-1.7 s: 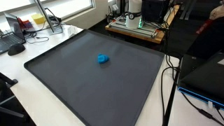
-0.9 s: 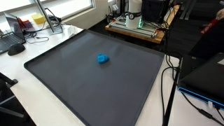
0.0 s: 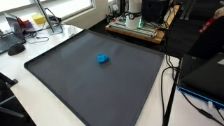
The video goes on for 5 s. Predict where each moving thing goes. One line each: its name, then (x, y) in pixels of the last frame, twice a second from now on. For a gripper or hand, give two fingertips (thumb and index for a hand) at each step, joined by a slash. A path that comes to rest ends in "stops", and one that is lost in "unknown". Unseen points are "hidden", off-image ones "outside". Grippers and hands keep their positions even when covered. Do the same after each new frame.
wooden hand roller: hidden (160, 20) (155, 16) (150, 12) (148, 10) (148, 11) (147, 11) (139, 11) (130, 10) (121, 10) (115, 8)
human hand: outside (158, 12)/(156, 11) (153, 8)/(151, 7) (149, 5)/(146, 4) (148, 4)/(145, 4) (147, 3)/(144, 5) (146, 2)/(143, 5) (153, 3)/(152, 6) (162, 3)/(163, 6) (170, 4)/(172, 7) outside

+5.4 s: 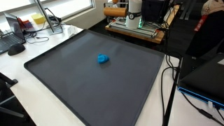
wooden hand roller: (115, 9) (116, 23) (106, 34) (103, 36) (102, 42) (101, 49) (99, 52) (100, 55) (99, 57) (98, 59) (96, 59)
robot gripper: outside (115, 2)/(121, 3) (104, 14)/(109, 16) (102, 16)/(107, 18) (101, 26)/(105, 28) (100, 36)/(104, 39) (100, 42)/(104, 45) (101, 47)/(105, 51) (100, 52)/(104, 55) (97, 54)/(101, 57) (93, 53)/(97, 56)

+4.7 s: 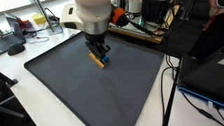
wooden hand roller: (97, 59) (95, 60) (90, 61) (91, 58) (92, 53) (94, 49) (93, 48) (91, 49) (91, 49) (93, 48) (98, 46)
robot gripper: (96, 54)/(99, 57) (91, 53)/(94, 55) (82, 52)/(86, 54) (82, 46)/(86, 48) (84, 39)/(87, 41) (85, 33)/(89, 35) (86, 32)/(89, 33) (84, 33)/(88, 34) (86, 33)/(89, 34) (90, 32)/(94, 34) (97, 29)/(101, 31)

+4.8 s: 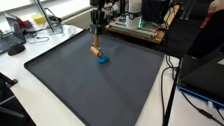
wooden hand roller: (96, 48) (101, 44) (104, 41) (106, 39) (104, 44) (103, 49) (103, 51) (101, 53) (100, 55) stops
robot gripper: (94, 31)/(98, 33) (101, 27)/(105, 29) (108, 23)/(112, 25) (109, 21)/(113, 24) (105, 28)/(109, 31) (101, 36)/(105, 38) (99, 39)/(103, 41) (97, 41)/(101, 43) (95, 42)/(100, 43) stops

